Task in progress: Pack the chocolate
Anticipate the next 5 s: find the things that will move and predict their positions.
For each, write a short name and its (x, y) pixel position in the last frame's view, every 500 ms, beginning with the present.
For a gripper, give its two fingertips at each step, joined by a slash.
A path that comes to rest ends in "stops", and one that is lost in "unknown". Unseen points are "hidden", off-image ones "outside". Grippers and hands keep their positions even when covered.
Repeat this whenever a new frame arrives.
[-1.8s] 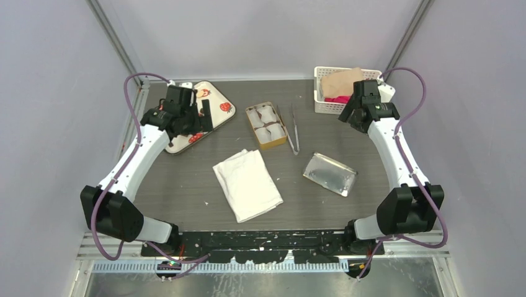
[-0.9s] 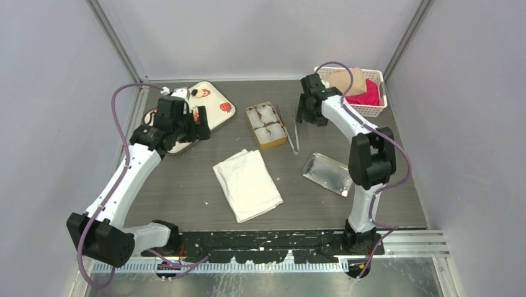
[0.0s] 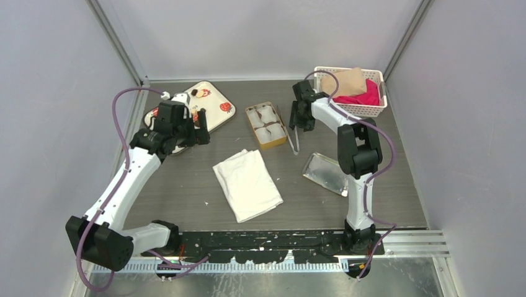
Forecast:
metal tongs: (290, 130) (292, 131) (270, 125) (246, 123) (228, 130) (219, 139) stops
robot's left gripper: (184, 139)/(209, 136) (183, 140)/(207, 137) (176, 140)/(202, 137) (161, 137)/(188, 132) (160, 139)/(187, 133) (162, 140)/(189, 134) (164, 142)/(190, 137) (173, 136)/(198, 135) (202, 142)/(225, 148) (201, 134)/(222, 140) (204, 141)/(223, 146)
robot's right gripper: (293, 129)/(304, 131) (298, 134)/(300, 134) (304, 120)/(305, 120) (253, 124)/(254, 124) (234, 131)/(235, 131) (223, 147)/(223, 147) (213, 142)/(226, 150) (227, 112)/(251, 119) (310, 117)/(335, 128) (314, 120)/(339, 131) (311, 121)/(335, 131)

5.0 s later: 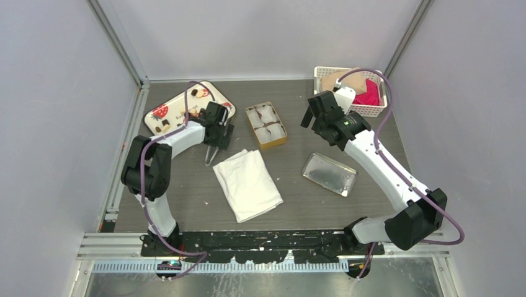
metal tongs: (216, 141) (216, 141) (216, 141) (216, 141) (216, 141) (211, 131) (196, 132) (192, 136) (201, 147) (212, 152) (218, 149)
robot's left gripper: (205, 141)/(223, 146) (209, 141)/(221, 144) (210, 138)/(223, 142) (209, 138)/(224, 141) (215, 138)/(219, 139) (213, 125)/(217, 125) (195, 130)/(199, 130) (189, 134)/(197, 133) (202, 149)/(207, 149) (212, 148)/(216, 149) (217, 147)/(228, 151)

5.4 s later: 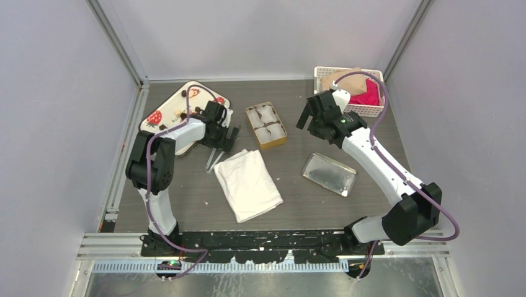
metal tongs: (219, 149) (219, 149) (218, 149) (213, 147) (193, 144) (180, 142) (182, 143) (184, 144) (184, 147) (183, 151) (184, 154)
robot's left gripper: (210, 146)/(230, 152) (211, 148)/(227, 152) (216, 149)/(221, 150) (213, 148)/(216, 149) (194, 135)/(198, 135) (178, 148)/(186, 147) (180, 150)/(189, 148) (184, 151)/(193, 148) (184, 151)/(192, 148) (181, 155)/(189, 152) (182, 156)/(190, 153)

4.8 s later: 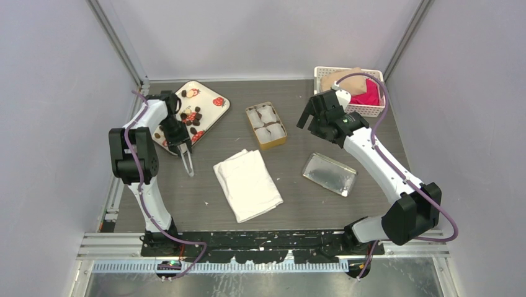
metal tongs: (183, 152) (184, 156) (184, 157) (183, 156) (183, 155) (182, 156) (182, 157) (182, 156) (184, 148) (226, 138) (237, 138)
robot's left gripper: (182, 156)/(190, 152) (183, 160)/(191, 157) (181, 159)/(189, 155) (182, 158)/(188, 155) (181, 158)/(188, 155) (182, 160)/(189, 156) (182, 160)/(188, 157) (183, 159)/(188, 156) (185, 148)/(191, 146) (226, 138)/(231, 138) (236, 137)/(241, 137)

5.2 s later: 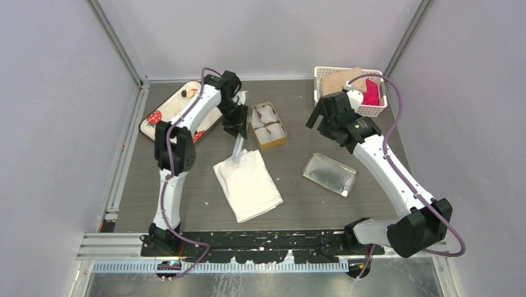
metal tongs: (242, 138) (245, 141) (246, 142) (247, 142) (247, 141) (247, 140) (247, 140) (245, 135) (215, 141) stops
brown chocolate piece: (250, 111) hidden hidden hidden hidden (255, 114) stops
robot's left gripper: (240, 139)/(246, 138) (244, 142)/(250, 141) (246, 141)/(251, 141) (246, 141)/(252, 140) (247, 140)/(252, 139) (247, 138)/(253, 137) (246, 139)/(253, 138) (245, 137)/(250, 136) (208, 136)/(214, 137) (211, 144)/(216, 146) (212, 140)/(220, 143)

